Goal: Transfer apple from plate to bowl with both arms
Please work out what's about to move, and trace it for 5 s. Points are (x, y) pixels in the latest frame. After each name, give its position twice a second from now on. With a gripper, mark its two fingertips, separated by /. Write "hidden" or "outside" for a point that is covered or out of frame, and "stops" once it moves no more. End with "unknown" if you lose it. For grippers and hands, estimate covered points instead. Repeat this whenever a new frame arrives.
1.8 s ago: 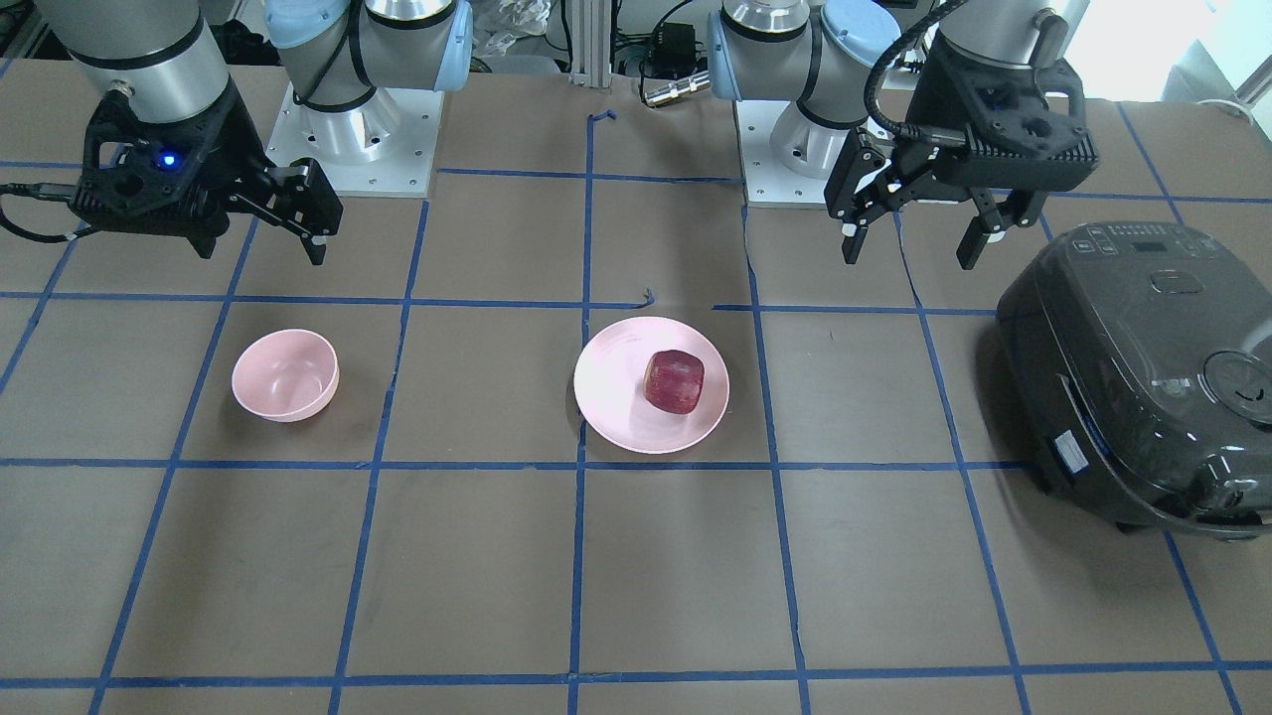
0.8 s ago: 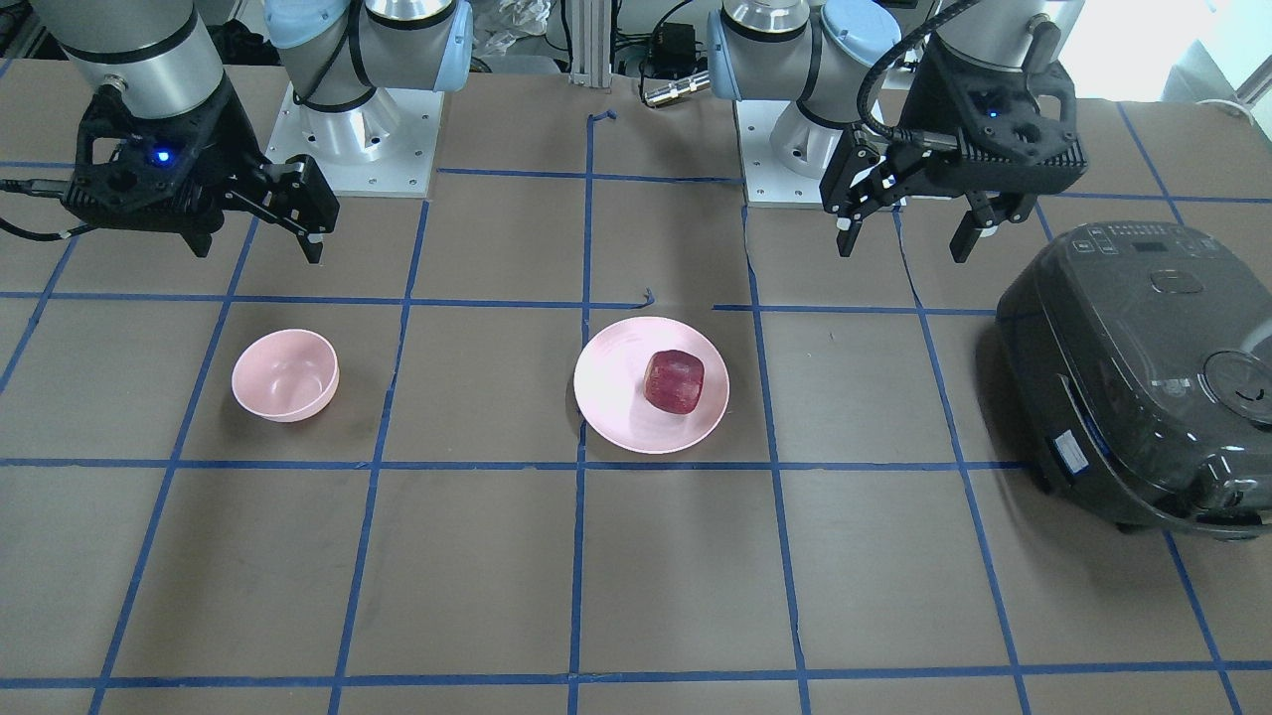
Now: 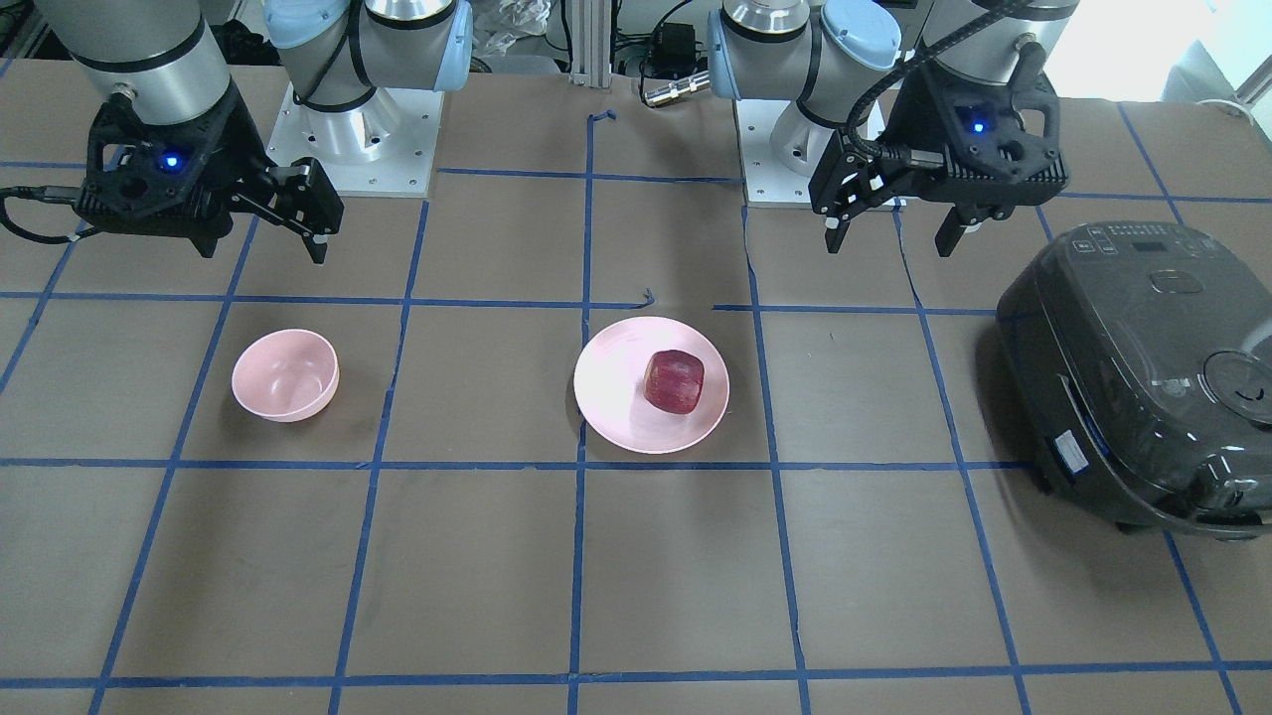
robot's left gripper: (937, 244)/(836, 243) (932, 244)/(833, 244) (917, 255)/(820, 257) (901, 258)/(801, 257) (900, 257)/(800, 256) (895, 261)/(795, 260) (828, 300)/(733, 298) (751, 340)/(668, 339) (729, 368)/(657, 365) (703, 381)/(639, 376) (694, 385)/(641, 379)
robot's right gripper: (318, 256)/(217, 250) (319, 256)/(218, 251) (317, 257)/(216, 251) (316, 271)/(217, 265) (306, 281)/(208, 273) (297, 282)/(199, 273) (291, 284)/(193, 274) (235, 299)/(140, 287) (200, 348)/(108, 340) (243, 366)/(165, 364) (279, 372)/(210, 370)

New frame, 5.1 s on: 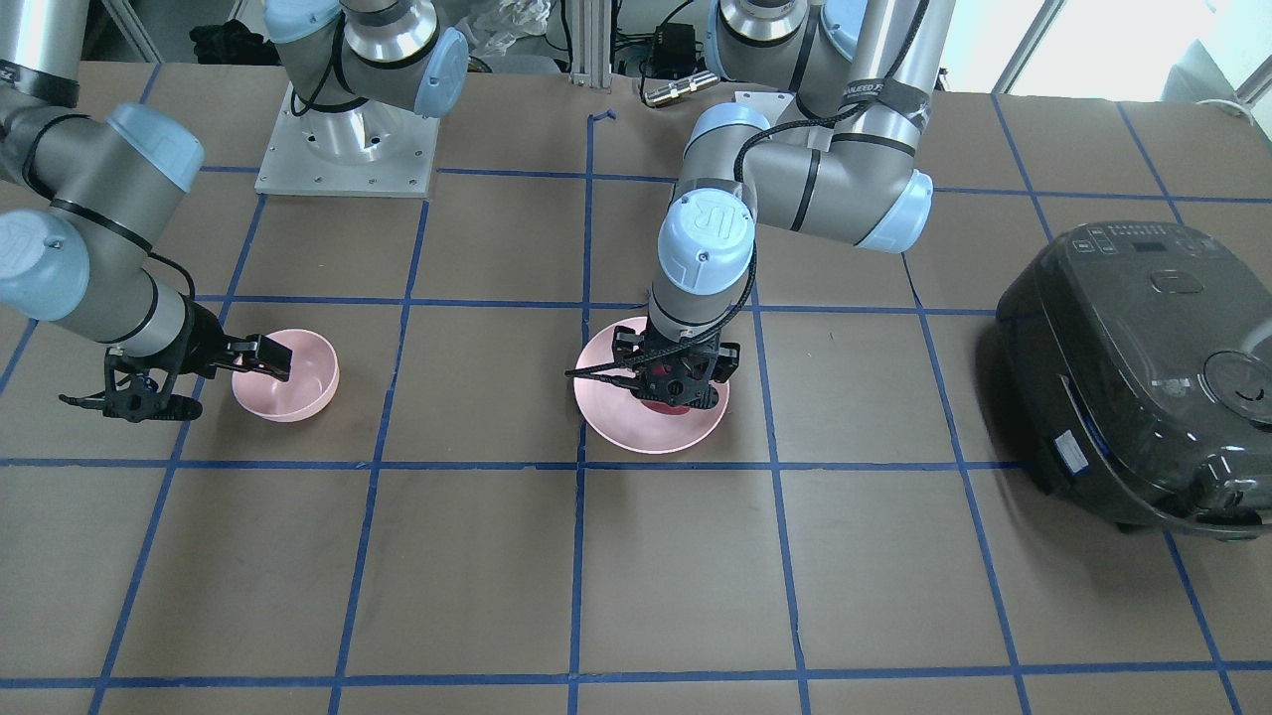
dark red apple: (674, 381) (680, 385) (695, 389) (724, 391) (743, 390) (751, 389) (721, 387) (681, 384) (641, 381) (573, 376) (506, 372)
small pink bowl: (284, 375) (284, 375) (282, 376) (302, 377) (395, 377) (465, 373) (478, 374) stops
robot's left gripper: (693, 386)/(642, 380) (696, 388)/(641, 382) (733, 381)/(672, 378) (772, 381)/(708, 381) (787, 378)/(722, 379) (783, 377)/(719, 379) (780, 383)/(716, 385) (762, 384)/(700, 388) (662, 367)/(602, 381) (522, 360)/(468, 381) (501, 360)/(449, 380)
robot's right gripper: (283, 373)/(215, 370) (285, 378)/(233, 376) (254, 377)/(242, 377) (245, 372)/(242, 372) (348, 377)/(345, 377) (432, 370)/(429, 369) (444, 368)/(441, 368) (446, 373)/(405, 371) (353, 380)/(268, 369) (247, 355)/(154, 335) (238, 353)/(145, 332)

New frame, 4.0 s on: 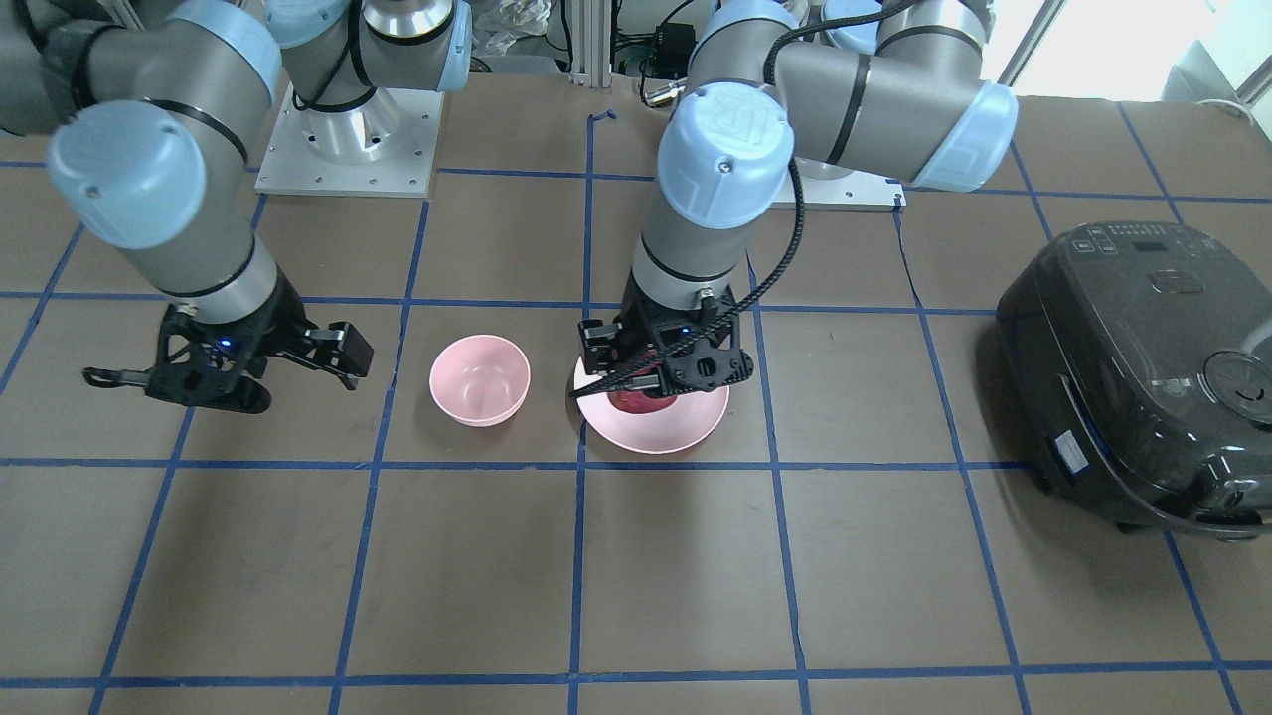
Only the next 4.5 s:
dark red apple: (642, 381) (575, 377) (507, 372) (475, 371) stops
robot's left gripper: (665, 367)/(605, 381) (524, 360)/(469, 380) (501, 360)/(449, 380) (505, 350)/(455, 370) (520, 339)/(447, 358) (598, 317)/(514, 323) (744, 239)/(650, 230) (838, 211)/(738, 205) (847, 214)/(747, 208) (849, 217)/(749, 211)
robot's right gripper: (355, 380)/(271, 370) (248, 355)/(155, 336) (238, 353)/(145, 332) (237, 353)/(144, 332) (236, 353)/(142, 332) (234, 350)/(140, 329) (297, 316)/(200, 301) (354, 281)/(259, 273) (356, 274)/(261, 267) (356, 270)/(262, 263)

